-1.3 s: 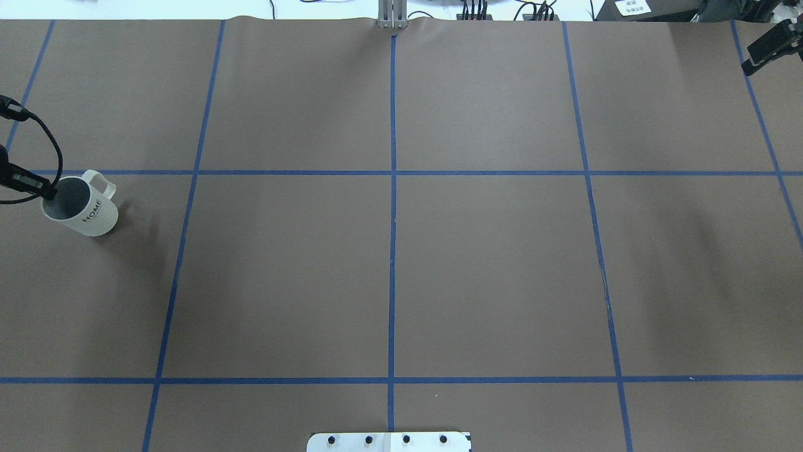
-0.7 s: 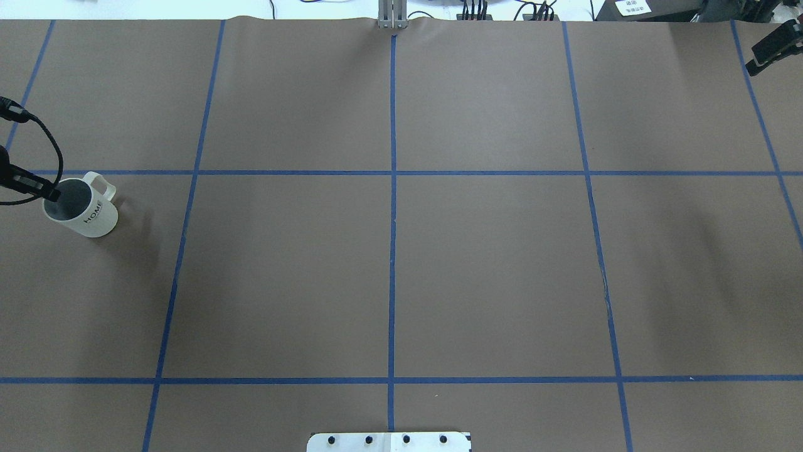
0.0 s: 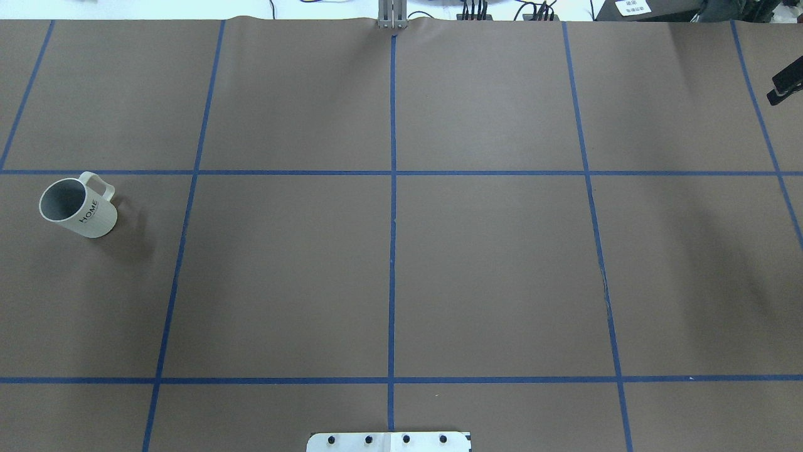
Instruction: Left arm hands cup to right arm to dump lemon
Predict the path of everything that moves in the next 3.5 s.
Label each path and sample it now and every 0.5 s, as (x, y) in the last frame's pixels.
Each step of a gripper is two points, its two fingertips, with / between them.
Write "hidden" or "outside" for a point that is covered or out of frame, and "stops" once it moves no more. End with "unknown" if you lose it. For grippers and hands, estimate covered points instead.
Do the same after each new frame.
robot's right gripper: (773, 102)/outside outside outside outside outside outside stops

